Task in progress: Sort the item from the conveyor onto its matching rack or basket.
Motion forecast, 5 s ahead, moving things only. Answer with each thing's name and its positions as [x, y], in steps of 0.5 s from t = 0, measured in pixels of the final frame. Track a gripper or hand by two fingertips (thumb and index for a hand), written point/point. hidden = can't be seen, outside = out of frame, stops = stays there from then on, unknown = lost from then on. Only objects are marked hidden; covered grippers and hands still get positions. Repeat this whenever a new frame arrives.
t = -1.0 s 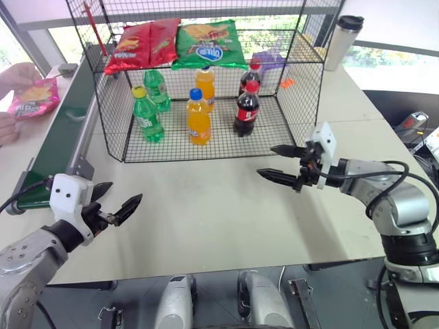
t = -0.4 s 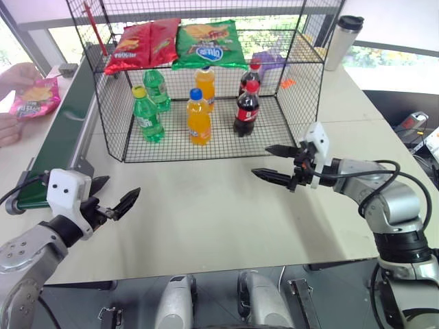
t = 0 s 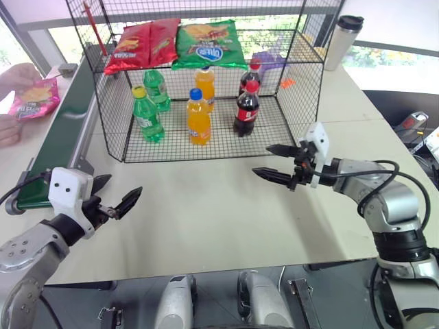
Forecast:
pink chip bag: [34, 99] [31, 86] [50, 73] [76, 80] [73, 97] [59, 123] [56, 145] [62, 136] [43, 126] [48, 143] [97, 122]
left gripper: [112, 175]/[143, 186] [114, 175]/[144, 187] [110, 169]/[142, 181] [105, 158]/[137, 170] outside [5, 143]/[12, 169] [32, 139]/[37, 160] [41, 149]/[43, 154] [15, 132]/[17, 138] outside outside
right gripper: [266, 149]/[252, 169] [264, 149]/[251, 169] [264, 149]/[251, 170] [263, 151]/[251, 171] [232, 132]/[224, 159] [228, 126]/[220, 155] [231, 128]/[223, 154] [234, 127]/[225, 154] [237, 125]/[227, 152] [241, 101]/[233, 123] [244, 124]/[230, 149]
hand on the left: [14, 116]/[21, 121] [8, 103]/[18, 107] outside outside outside outside outside outside outside outside outside
hand on the right: [33, 84]/[40, 79] [31, 72]/[39, 66] [27, 64]/[35, 57] [16, 75]/[23, 66] outside outside outside outside outside outside outside

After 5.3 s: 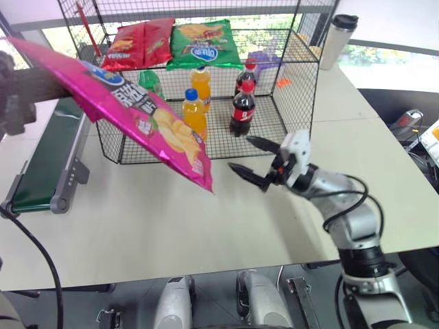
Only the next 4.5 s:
pink chip bag: [127, 110] [137, 107] [158, 107] [176, 111] [234, 96] [293, 44] [289, 27] [272, 34] [267, 38] [263, 41]
left gripper: [84, 80]/[85, 85] [102, 79]/[103, 85] [124, 90]/[126, 96] [138, 98]/[140, 104] [126, 91]/[139, 103] [136, 87]/[159, 102] [152, 96]/[178, 109] [155, 106]/[182, 118] [154, 113]/[181, 124] [154, 118]/[181, 128]
right gripper: [246, 138]/[228, 164] [219, 130]/[203, 163] [210, 125]/[201, 140] [212, 125]/[207, 130] [260, 107]/[255, 113] [313, 57]/[308, 63] [304, 36]/[300, 42] [283, 37]/[277, 45] [284, 34]/[267, 47] [281, 35]/[260, 50]

